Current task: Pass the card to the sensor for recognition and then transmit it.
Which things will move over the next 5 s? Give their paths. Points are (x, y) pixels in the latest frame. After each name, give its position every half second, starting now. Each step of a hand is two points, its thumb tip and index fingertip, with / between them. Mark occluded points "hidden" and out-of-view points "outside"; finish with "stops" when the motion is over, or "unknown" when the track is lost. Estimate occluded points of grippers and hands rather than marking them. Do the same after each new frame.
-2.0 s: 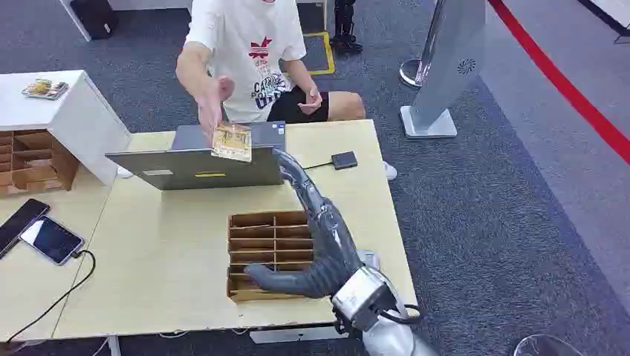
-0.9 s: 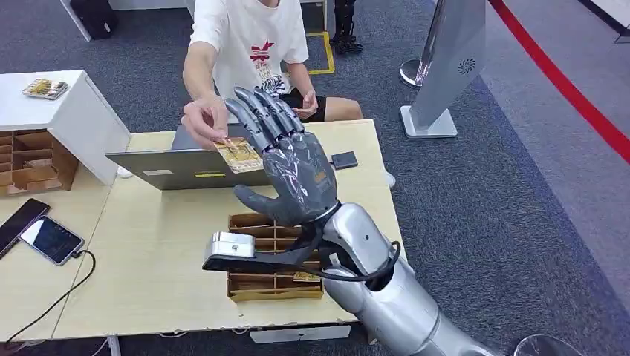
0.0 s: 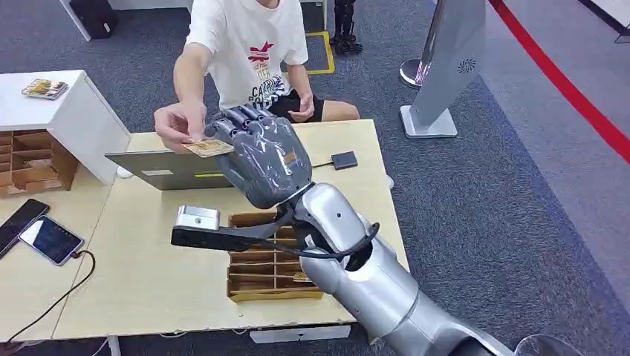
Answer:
yellow printed card: (210, 148) (219, 154) (219, 156) (258, 175) (298, 193) (333, 212) (349, 233) (359, 246) (366, 252) (370, 257) (369, 260)
grey robot hand: (218, 155)/(206, 133) (220, 151)/(214, 137) (222, 151)/(219, 137) (265, 170)/(262, 157) (308, 189)/(305, 177) (344, 208)/(341, 197) (356, 230)/(356, 219) (364, 243)/(363, 231) (369, 250)/(367, 239) (371, 256)/(368, 244) (369, 258)/(365, 247)
human hand on the left: (197, 139)/(190, 144) (208, 148)/(216, 173) (234, 98)/(227, 106) (201, 117)/(190, 121) (167, 136)/(153, 136) (141, 150)/(123, 149) (145, 150)/(125, 150) stops

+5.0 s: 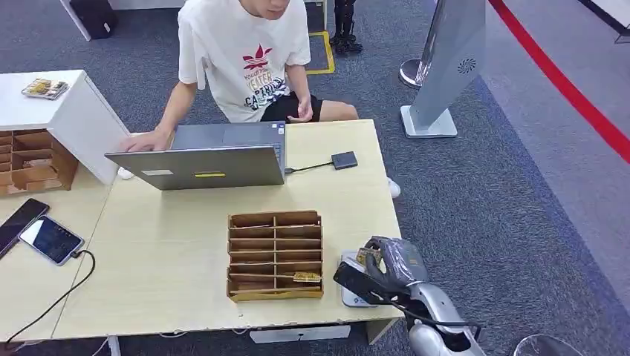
yellow printed card: (369, 260) (365, 267) (364, 268) (364, 270) (364, 271) (364, 272) (364, 273) (364, 271) stops
grey robot hand: (369, 258)/(365, 247) (365, 262)/(361, 253) stops

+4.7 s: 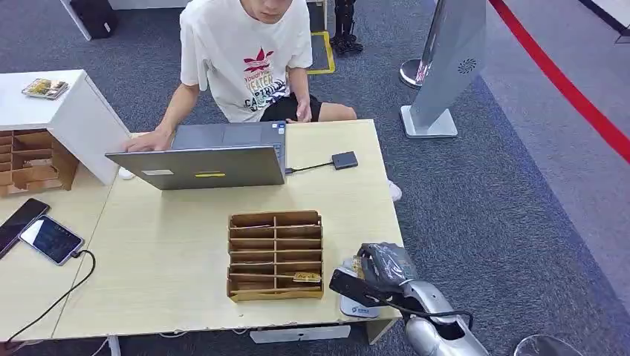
yellow printed card: (364, 268) (365, 268) (366, 267) (367, 267) (367, 269) (365, 273) (362, 274) (364, 272) (366, 269) (370, 236) (349, 190)
grey robot hand: (364, 262)/(358, 254) (365, 261)/(359, 253) (366, 260)/(360, 253) (368, 259)/(361, 252) (369, 259)/(362, 252) (367, 261)/(361, 253) (365, 263)/(359, 255) (368, 259)/(362, 251) (370, 255)/(365, 247) (381, 224)/(376, 216) (365, 179)/(359, 170)

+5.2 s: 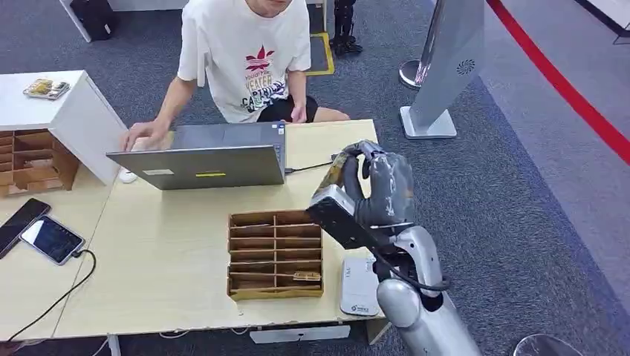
yellow printed card: (334, 174) (258, 129) (237, 125) (227, 134) (170, 130) (185, 105) (263, 68) (274, 62) (284, 55) (293, 51) (301, 52)
grey robot hand: (350, 161)/(344, 152) (275, 116)/(266, 105) (252, 113)/(242, 102) (242, 120)/(232, 109) (227, 157)/(216, 83) (224, 190)/(211, 87) (236, 215)/(224, 131) (246, 237)/(237, 167) (257, 259)/(250, 203) (269, 270)/(264, 227) (285, 264)/(280, 232)
human hand on the left: (146, 146)/(126, 148) (243, 91)/(220, 114) (237, 99)/(193, 157) (219, 126)/(208, 146) (184, 133)/(147, 142) (201, 108)/(171, 116) (262, 62)/(267, 79) (272, 58)/(279, 72) (282, 54)/(290, 65) (290, 51)/(300, 61) (296, 52)/(308, 61)
human hand on the right: (294, 115)/(291, 122) (291, 104)/(287, 114) (306, 102)/(305, 114) (318, 9)/(326, 1) (325, 11)/(333, 2) (325, 35)/(337, 29) (317, 67)/(335, 67) (310, 61)/(326, 59) (303, 55)/(317, 50) (301, 52)/(315, 46) (309, 53)/(324, 48)

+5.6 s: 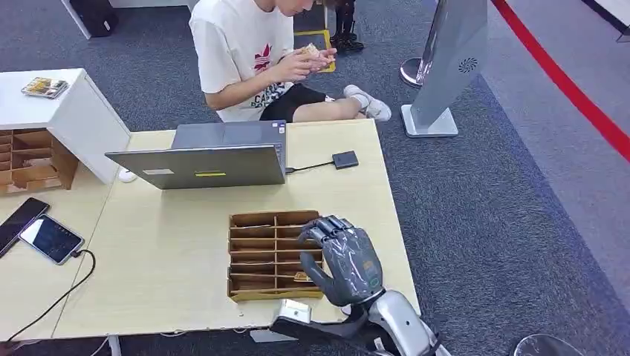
yellow printed card: (310, 52) (301, 69) (306, 76) (312, 83) (317, 89) (320, 95) stops
pale yellow printed card: (297, 231) (297, 231) (297, 231) (297, 231) (297, 231) (297, 231) (297, 231) (301, 230) (307, 229) (306, 227) (304, 208)
grey robot hand: (304, 257)/(299, 238) (308, 251)/(304, 230) (302, 247)/(298, 227) (296, 244)/(292, 224) (290, 240)/(285, 220) (295, 236)/(290, 217) (302, 232)/(298, 216) (309, 231)/(306, 218) (313, 231)/(310, 221) (314, 227)/(310, 218) (318, 213)/(314, 202)
human hand on the left: (303, 53)/(318, 62) (292, 68)/(302, 75) (299, 75)/(307, 82) (305, 82)/(313, 89) (311, 89)/(318, 96) (313, 95)/(322, 106) (315, 98)/(323, 110) (314, 98)/(321, 108) (314, 92)/(318, 101) (313, 89)/(321, 100) (315, 89)/(324, 103)
human hand on the right: (319, 53)/(335, 50) (298, 60)/(307, 53) (304, 67)/(313, 66) (310, 74)/(320, 78) (316, 81)/(326, 90) (318, 86)/(330, 94) (320, 88)/(332, 96) (318, 86)/(330, 93) stops

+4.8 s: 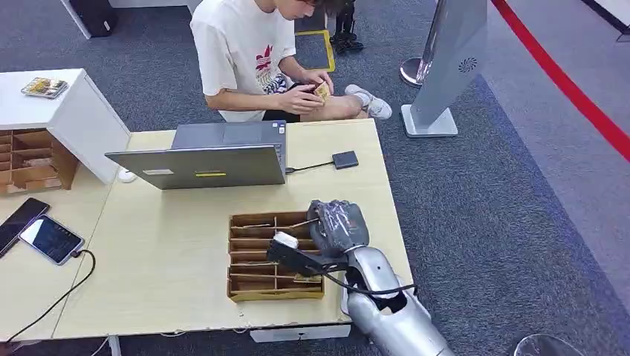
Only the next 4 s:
yellow printed card: (321, 91) (325, 96) (326, 99) (318, 95) (308, 91) (307, 91) (304, 98) (308, 97) (311, 97)
pale yellow printed card: (306, 225) (319, 178) (325, 170) (309, 153) (288, 132) (282, 123) (279, 108) (279, 99) (279, 90)
grey robot hand: (314, 225)/(310, 216) (338, 189)/(336, 177) (345, 183)/(343, 170) (330, 163)/(328, 150) (305, 136)/(303, 125) (293, 125)/(289, 116) (297, 110)/(292, 102) (271, 120)/(274, 99) (245, 129)/(255, 96)
human hand on the left: (313, 87)/(323, 99) (318, 93)/(324, 106) (319, 98)/(326, 110) (311, 92)/(318, 104) (299, 87)/(305, 99) (291, 77)/(301, 88) (277, 92)/(255, 109) (276, 89)/(263, 103) (275, 86)/(271, 97)
human hand on the right: (317, 80)/(328, 87) (322, 87)/(333, 94) (324, 89)/(334, 97) (320, 86)/(328, 94) (311, 83)/(318, 91) (309, 84)/(316, 92) (305, 87)/(314, 96) (309, 88)/(318, 95) (312, 90)/(323, 95)

